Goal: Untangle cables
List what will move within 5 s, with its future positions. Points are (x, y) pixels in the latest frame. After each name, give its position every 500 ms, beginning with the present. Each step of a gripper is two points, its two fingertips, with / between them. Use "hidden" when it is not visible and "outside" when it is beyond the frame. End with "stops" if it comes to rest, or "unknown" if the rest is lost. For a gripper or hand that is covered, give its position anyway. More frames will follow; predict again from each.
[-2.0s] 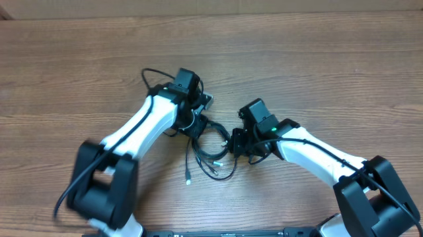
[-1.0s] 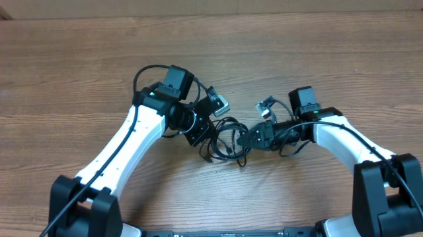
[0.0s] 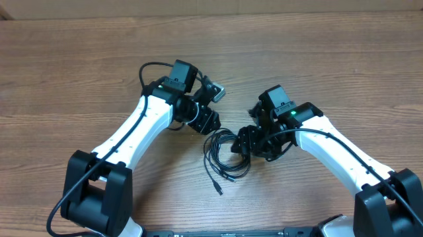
tangled black cables: (226, 156) (226, 156) (226, 156) (226, 156) (226, 156) (225, 156) (223, 155) (222, 154) (220, 152) (215, 147) (203, 140)
robot's left gripper: (208, 120)/(219, 127) (206, 126)/(217, 133) (203, 126)/(216, 134) (204, 125)/(218, 133) (210, 127)/(224, 135) (206, 126)/(219, 134) (201, 125)/(214, 133) (198, 124)/(212, 132) (194, 123)/(206, 129) (178, 123)/(194, 128) (156, 125)/(171, 125)
robot's right gripper: (232, 150)/(248, 152) (247, 155)/(270, 160) (241, 160)/(265, 162) (240, 158)/(265, 162) (240, 158)/(265, 162) (240, 158)/(265, 162) (240, 158)/(265, 162) (240, 157)/(266, 160) (240, 156)/(266, 159) (241, 152)/(268, 156) (247, 153)/(274, 155)

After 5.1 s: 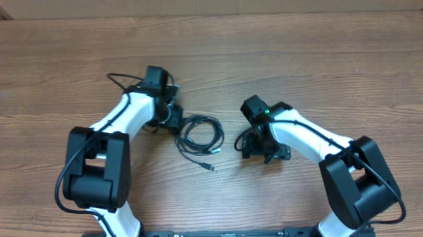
tangled black cables: (200, 138) (209, 142) (212, 143) (211, 142) (209, 139) (214, 135) (215, 134) (215, 134) (214, 135) (210, 136) (206, 135)
robot's left gripper: (166, 122)/(181, 124) (176, 123)/(193, 128) (178, 123)/(194, 128) (183, 125)/(199, 131) (153, 132)/(173, 130) (134, 132)/(146, 126) (155, 132)/(169, 129) (178, 133)/(194, 132) (171, 136)/(189, 136) (142, 144)/(167, 140) (141, 138)/(163, 127)
robot's right gripper: (250, 155)/(277, 155) (223, 134)/(250, 129) (230, 136)/(258, 130) (245, 135)/(275, 137) (243, 139)/(272, 142) (254, 138)/(283, 143) (251, 138)/(281, 141) (235, 132)/(264, 131) (238, 140)/(268, 138) (244, 144)/(274, 145) (244, 144)/(274, 144)

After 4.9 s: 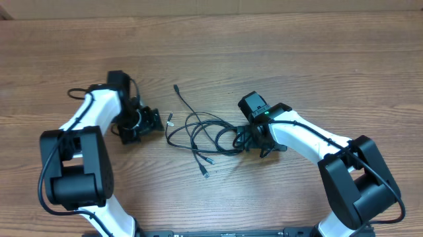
robot's left gripper: (141, 140)/(163, 130) (146, 135)/(168, 126) (162, 132)/(163, 132) stops
robot's right gripper: (244, 144)/(274, 145) (241, 140)/(269, 140) (234, 150)/(235, 150) (197, 161)/(207, 161) (207, 144)/(221, 145) (216, 132)/(225, 132) (206, 142)/(220, 139) (207, 139)/(215, 138) (207, 140)/(216, 138) (208, 140)/(216, 139) (211, 142)/(211, 142)

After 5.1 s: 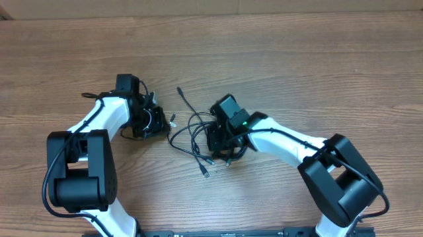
tangled black cables: (206, 136) (202, 134) (198, 132) (198, 132) (198, 132) (199, 133) (196, 134) (196, 134) (196, 134) (196, 134) (196, 128)
robot's left gripper: (163, 132)/(170, 129) (163, 132)/(171, 129) (163, 132)/(171, 129) (163, 132)/(171, 129) (163, 132)/(171, 129) (163, 132)/(170, 129) (155, 127)/(166, 124) (155, 129)/(171, 130) (153, 138)/(169, 138) (153, 136)/(169, 135) (112, 148)/(134, 138)
robot's right gripper: (210, 142)/(210, 142) (208, 117)/(210, 117) (233, 129)/(244, 129) (226, 135)/(239, 134) (226, 139)/(240, 137) (228, 132)/(240, 129) (223, 141)/(242, 135) (221, 143)/(242, 137) (224, 139)/(246, 130) (225, 136)/(246, 126) (226, 133)/(249, 126)

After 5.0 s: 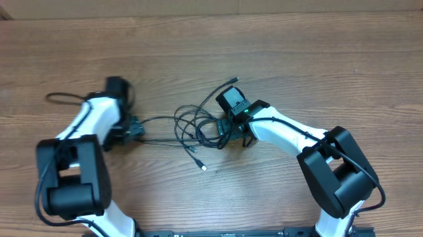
tangled black cables: (196, 128) (192, 129) (192, 129) (192, 129) (192, 129) (187, 128) (190, 128) stops
robot's left gripper: (112, 148)/(134, 138) (106, 157)/(126, 139) (107, 152)/(121, 135) (136, 115)/(152, 112) (127, 124)/(148, 120) (94, 140)/(115, 123) (113, 127)/(137, 112) (181, 128)/(207, 126) (205, 132)/(234, 132) (212, 134)/(240, 132) (212, 132)/(240, 130)
robot's right gripper: (226, 133)/(249, 126) (228, 132)/(251, 127) (234, 128)/(258, 125) (234, 128)/(259, 125) (234, 128)/(259, 125) (234, 128)/(259, 125) (240, 134)/(263, 132) (233, 141)/(262, 142) (234, 136)/(263, 137) (240, 135)/(269, 137) (240, 135)/(269, 136)

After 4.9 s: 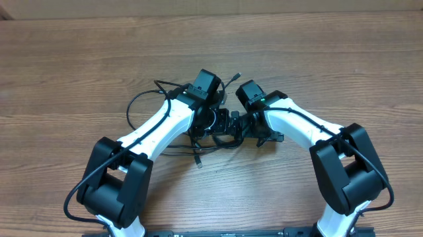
tangled black cables: (194, 128) (194, 128) (194, 128) (194, 128) (194, 128) (194, 128) (194, 128) (194, 128) (201, 129) stops
robot's left gripper: (212, 133)/(240, 131) (212, 131)/(240, 129) (212, 131)/(240, 129) (212, 131)/(240, 129) (212, 131)/(240, 129) (212, 131)/(240, 129) (212, 131)/(240, 129) (212, 131)/(240, 129) (218, 136)/(220, 136) (192, 125)/(193, 125) (190, 131)/(190, 131)
robot's right gripper: (240, 135)/(269, 136) (240, 135)/(270, 136) (240, 135)/(270, 136) (240, 135)/(270, 136) (240, 135)/(270, 136) (240, 135)/(270, 136) (240, 135)/(270, 136) (240, 134)/(270, 136) (249, 128)/(249, 128) (252, 121)/(262, 123) (234, 150)/(238, 152)

